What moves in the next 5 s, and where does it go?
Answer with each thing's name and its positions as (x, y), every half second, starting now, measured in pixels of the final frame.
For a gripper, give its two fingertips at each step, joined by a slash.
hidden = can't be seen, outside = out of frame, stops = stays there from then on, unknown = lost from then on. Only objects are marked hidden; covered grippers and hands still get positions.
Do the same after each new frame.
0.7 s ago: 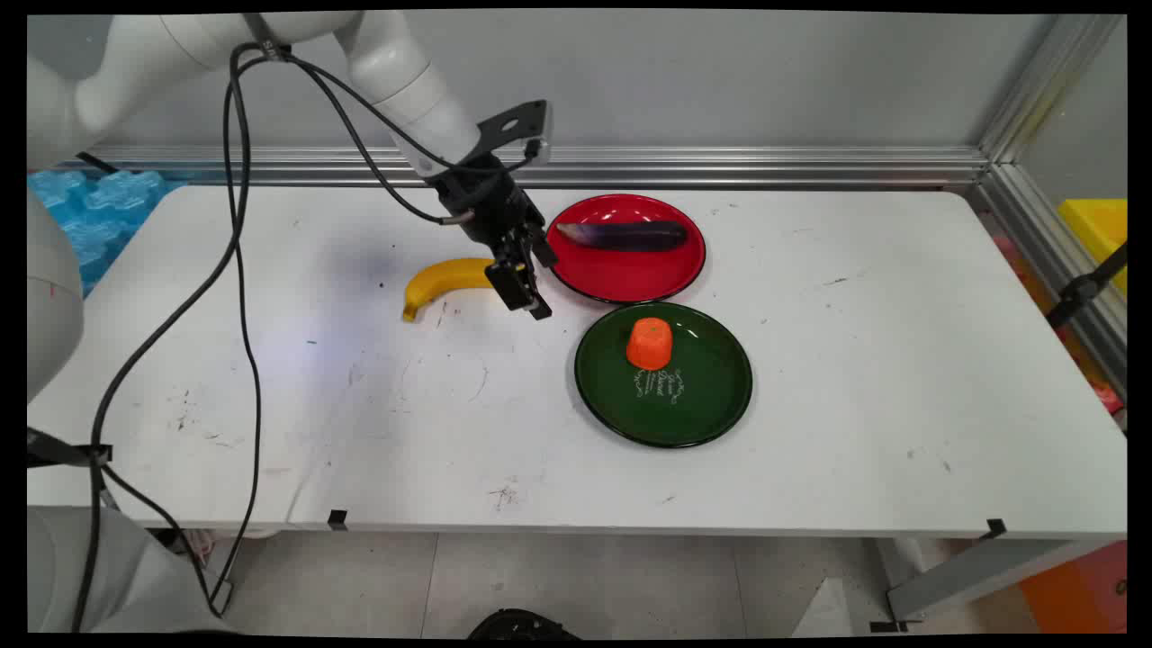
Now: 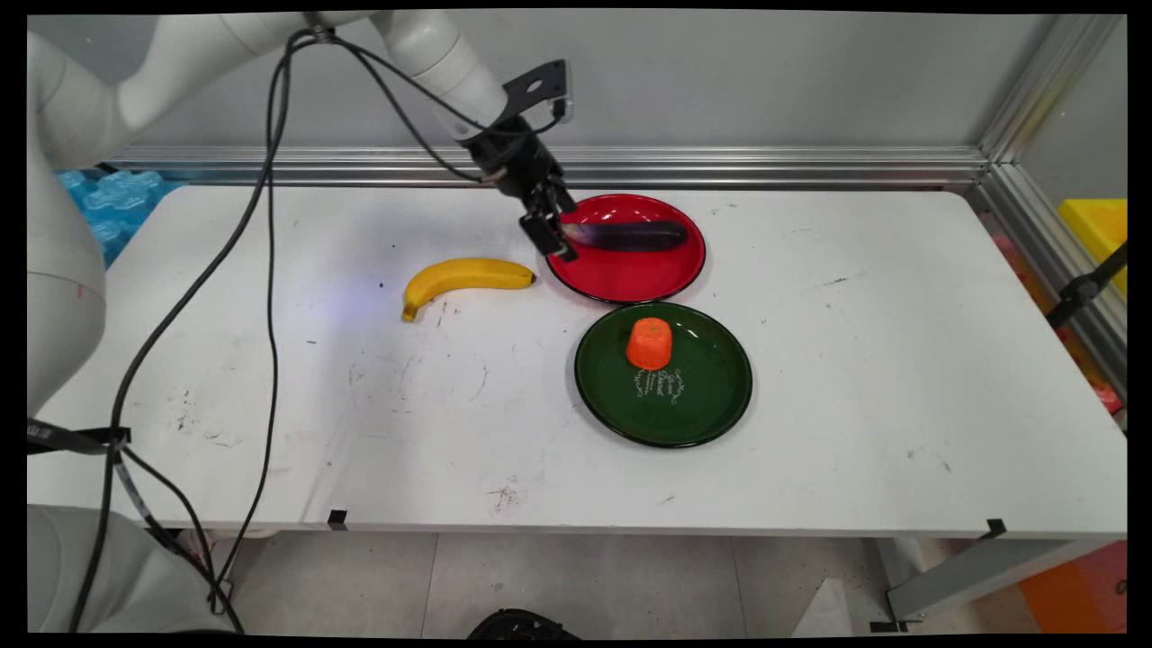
purple eggplant: (625, 236) (625, 236) (625, 236) (625, 235) (626, 234) (627, 231) (633, 221) (647, 210) (668, 222) (682, 262) (674, 315)
black robot gripper: (571, 257)/(572, 209) (589, 251)/(592, 206) (607, 245)/(611, 202) (622, 240)/(627, 202) (626, 240)/(630, 213) (632, 240)/(633, 220) (640, 232)/(642, 212) (653, 220)/(654, 200) (675, 234)/(677, 212) (688, 277)/(691, 253) (679, 330)/(684, 306)

